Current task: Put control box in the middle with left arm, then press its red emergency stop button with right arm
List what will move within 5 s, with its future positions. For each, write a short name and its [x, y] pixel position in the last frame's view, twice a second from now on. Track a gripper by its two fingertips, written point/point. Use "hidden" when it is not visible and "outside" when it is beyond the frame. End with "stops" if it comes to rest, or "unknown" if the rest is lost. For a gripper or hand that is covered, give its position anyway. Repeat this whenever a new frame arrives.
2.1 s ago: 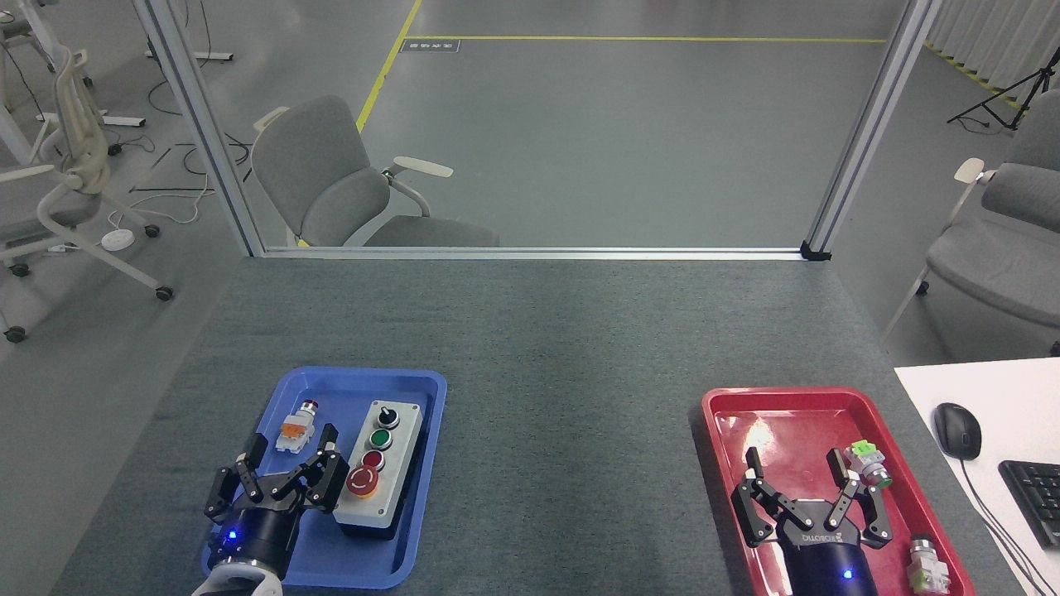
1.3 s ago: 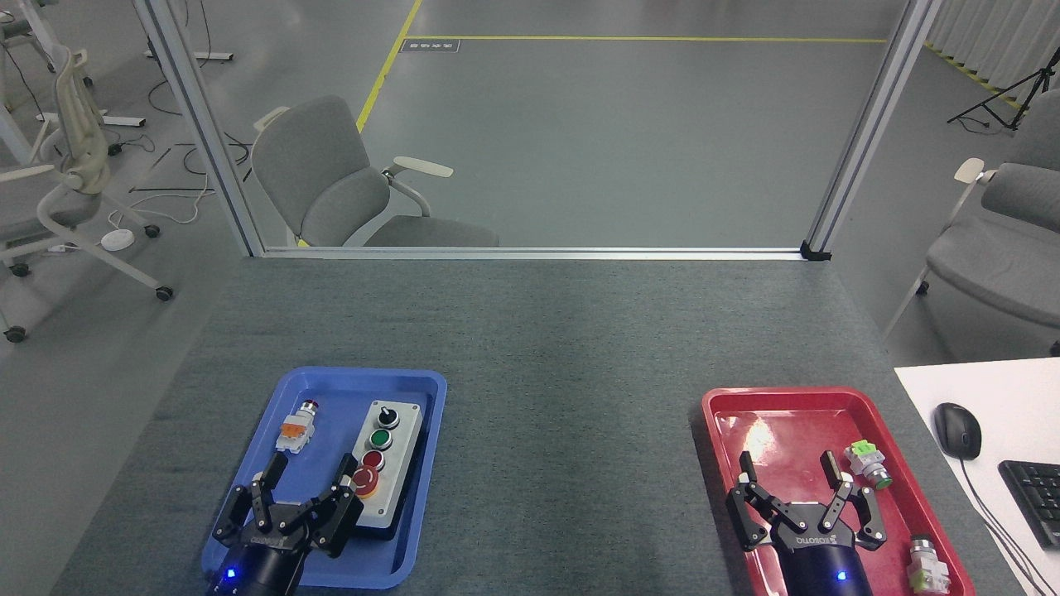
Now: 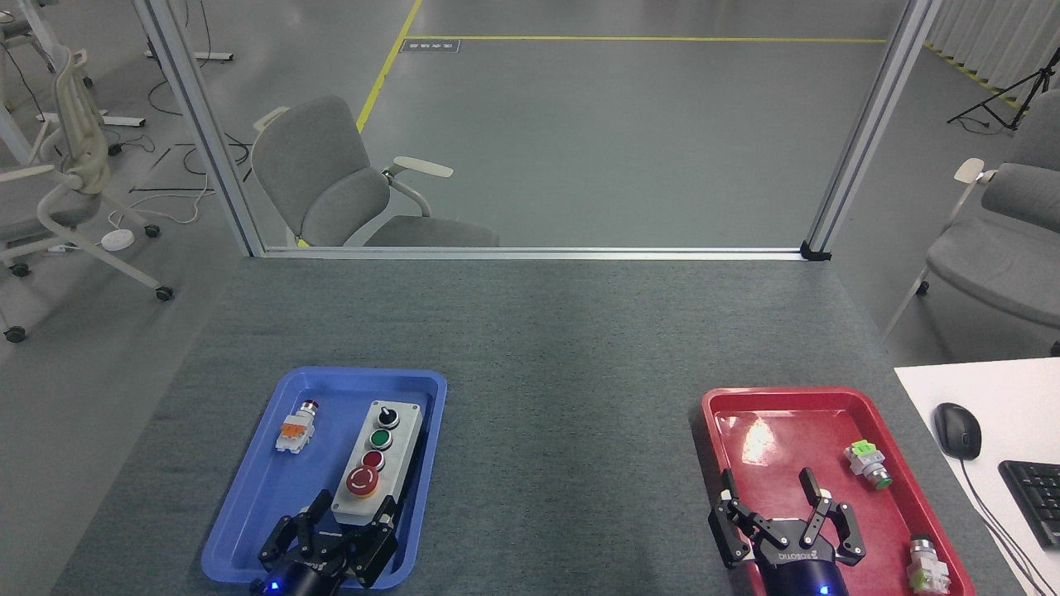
grey control box with buttons: [379, 467] [379, 467] [377, 465] [373, 459] [381, 444] [421, 428] [524, 450] [585, 456] [594, 440] [592, 450] [565, 455]
robot's left gripper: [328, 493]/[386, 497] [331, 495]/[387, 496] [333, 488]/[388, 488] [357, 480]/[370, 480] [365, 458]/[365, 458] [412, 429]/[412, 429] [508, 431]/[508, 431] [570, 435]/[570, 435] [580, 422]/[580, 422] [574, 447]/[574, 447] [541, 470]/[543, 471]

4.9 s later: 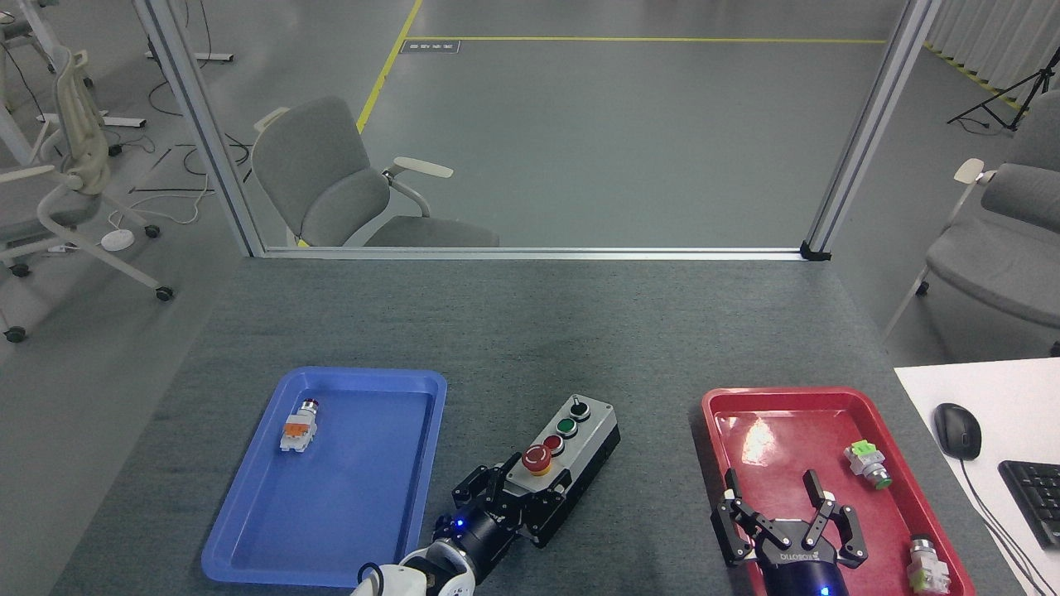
robot's left gripper: [542, 469]/[544, 470] [529, 466]/[556, 475] [520, 456]/[570, 473] [487, 481]/[536, 504] [359, 414]/[411, 425] [253, 375]/[311, 376] [264, 412]/[329, 420] [273, 431]/[338, 437] [275, 430]/[338, 432] [276, 416]/[338, 417] [321, 422]/[381, 416]
robot's right gripper: [802, 473]/[731, 473] [798, 473]/[728, 472] [796, 473]/[726, 472] [794, 473]/[724, 472] [772, 464]/[709, 464] [625, 440]/[625, 440] [560, 438]/[560, 438] [540, 468]/[540, 468] [557, 453]/[524, 465] [657, 424]/[592, 435] [758, 460]/[691, 458]

